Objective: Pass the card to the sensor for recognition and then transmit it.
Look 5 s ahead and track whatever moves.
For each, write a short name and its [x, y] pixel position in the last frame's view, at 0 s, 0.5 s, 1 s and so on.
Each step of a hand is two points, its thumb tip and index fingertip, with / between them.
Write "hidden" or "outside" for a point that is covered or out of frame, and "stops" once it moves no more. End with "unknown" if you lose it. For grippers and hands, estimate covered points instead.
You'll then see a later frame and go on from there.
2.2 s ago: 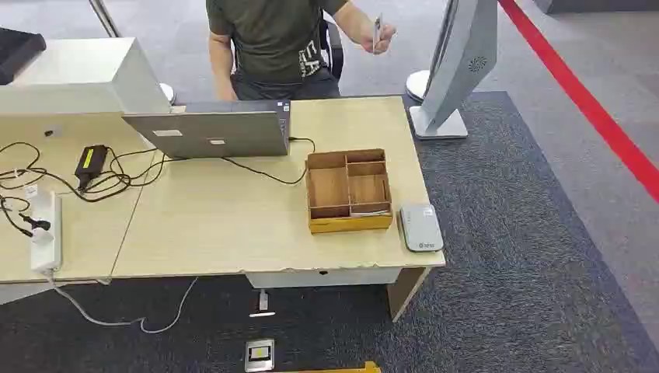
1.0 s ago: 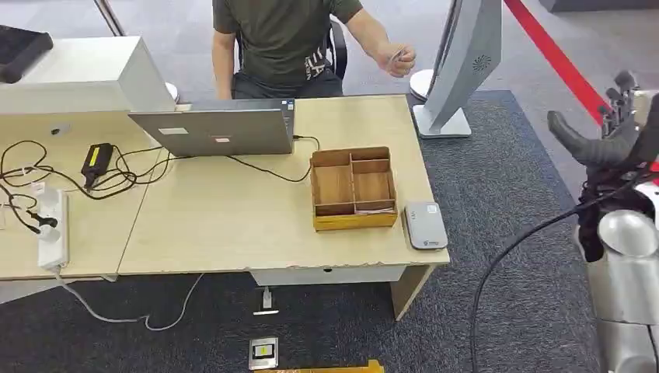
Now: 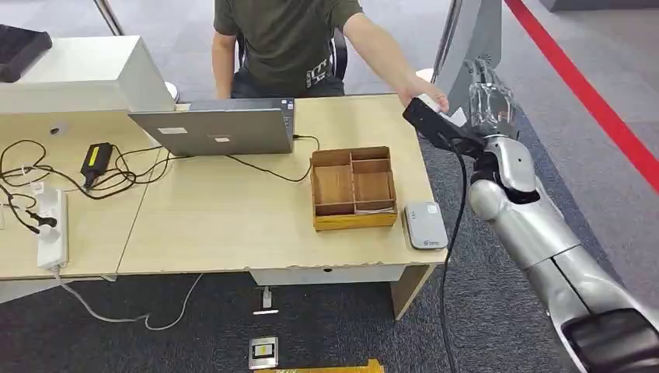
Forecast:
white ID card: [452, 115] [460, 121] [453, 122] [452, 158] [454, 197] [453, 210] [449, 216] [431, 193] [402, 151] [374, 109] [380, 117]
robot hand: [453, 122]/[470, 62] [457, 128]/[465, 98] [451, 138]/[460, 120] [446, 174]/[455, 156] [445, 208]/[454, 190] [445, 220]/[454, 203] [443, 225]/[453, 208] [426, 203]/[435, 185] [397, 163]/[406, 142] [369, 124]/[377, 100] [376, 131]/[385, 104]
human hand on the left: outside outside outside [254, 80]/[245, 87] [256, 86]/[248, 98] [256, 90]/[250, 105] stops
human hand on the right: [432, 109]/[446, 107] [443, 114]/[454, 113] [422, 109]/[428, 113] [349, 111]/[356, 118] [337, 115]/[344, 123] [337, 115]/[344, 123] [337, 115]/[344, 123] [340, 113]/[349, 120] [346, 109]/[358, 115] [352, 105]/[367, 110] [361, 113]/[372, 124]

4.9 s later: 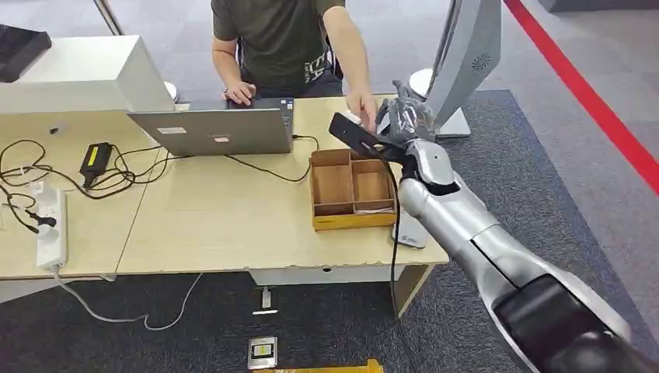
white ID card: [381, 117] [376, 117] [339, 97] [336, 103] [333, 110] stops
robot hand: [376, 132]/[384, 106] [376, 130]/[388, 96] [403, 126]/[423, 64] [380, 200]/[396, 127] [357, 275]/[368, 189] [354, 269]/[363, 190] [356, 241]/[365, 174] [358, 233]/[367, 173] [360, 230]/[370, 174] [362, 227]/[372, 176] [371, 230]/[382, 178]
human hand on the left: [254, 90]/[249, 103] [255, 90]/[249, 104] [255, 93]/[248, 106] [260, 84]/[255, 98] [264, 76]/[262, 89] [271, 79]/[271, 93] [273, 84]/[275, 95] stops
human hand on the right: [359, 115]/[371, 127] [368, 105]/[378, 115] [338, 95]/[345, 101] [334, 99]/[341, 106] [331, 104]/[337, 110] [328, 106]/[335, 114] [327, 108]/[336, 119] stops

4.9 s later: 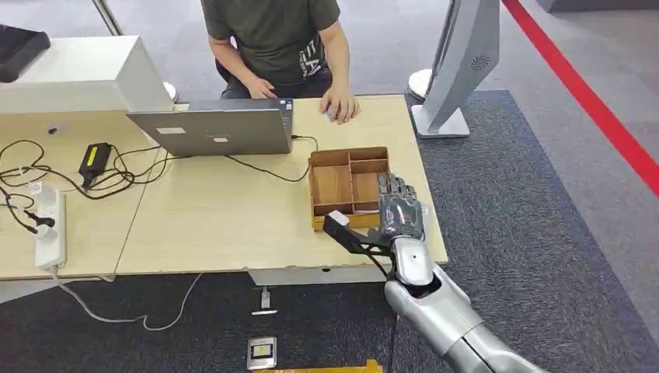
yellowish card: [374, 211] [374, 211] [374, 211] [373, 211] [371, 210] [371, 193] hidden hidden hidden [352, 96] [337, 98]
robot hand: [371, 229]/[382, 177] [372, 235]/[382, 184] [372, 234]/[384, 187] [369, 229]/[385, 189] [363, 221]/[379, 186] [358, 186]/[368, 156] [322, 112]/[328, 72] [322, 108]/[329, 68] [354, 121]/[361, 73] [425, 131]/[436, 80] [541, 181]/[561, 133]
human hand on the right: [322, 109]/[333, 119] [322, 109]/[333, 119] [322, 109]/[333, 119] [322, 109]/[333, 119] [322, 109]/[333, 119] [322, 108]/[332, 117] [317, 92]/[327, 99] [313, 86]/[325, 91] [343, 88]/[352, 94] [346, 90]/[353, 96] [333, 96]/[341, 102]

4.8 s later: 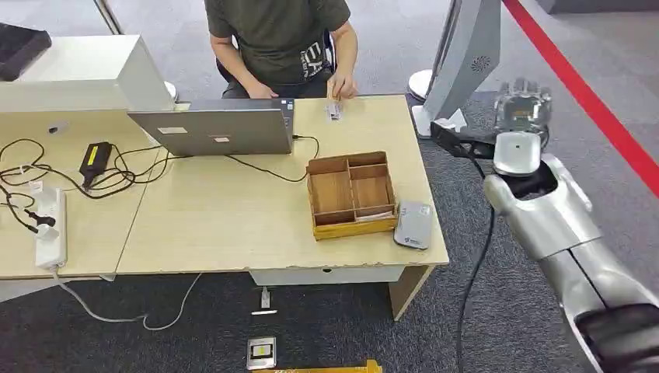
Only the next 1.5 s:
yellowish card: [334, 97] [341, 99] [338, 106] [337, 110]
robot hand: [488, 134]/[504, 86] [602, 235]/[627, 186] outside outside

